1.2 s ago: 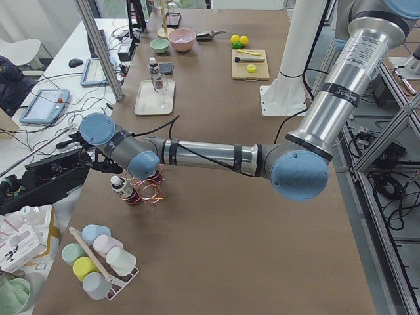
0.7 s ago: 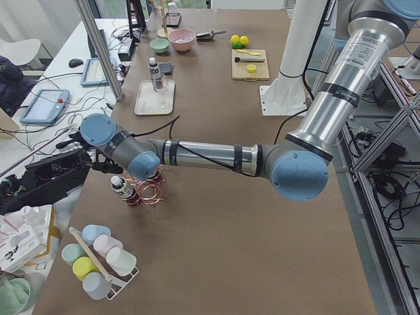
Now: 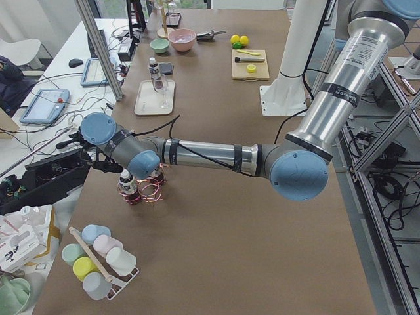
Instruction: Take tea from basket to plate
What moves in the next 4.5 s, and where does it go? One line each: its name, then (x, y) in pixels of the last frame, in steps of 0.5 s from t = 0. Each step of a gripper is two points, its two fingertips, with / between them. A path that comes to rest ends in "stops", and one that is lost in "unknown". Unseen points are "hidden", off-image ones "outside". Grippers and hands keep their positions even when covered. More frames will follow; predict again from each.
robot's left gripper: (137, 150)/(114, 145) (138, 146)/(115, 138) (145, 144)/(125, 129) (167, 161)/(155, 140) (178, 185)/(169, 162) (176, 203)/(170, 180) (173, 222)/(173, 197) (179, 230)/(182, 205) (193, 246)/(195, 220) (197, 254)/(198, 228)

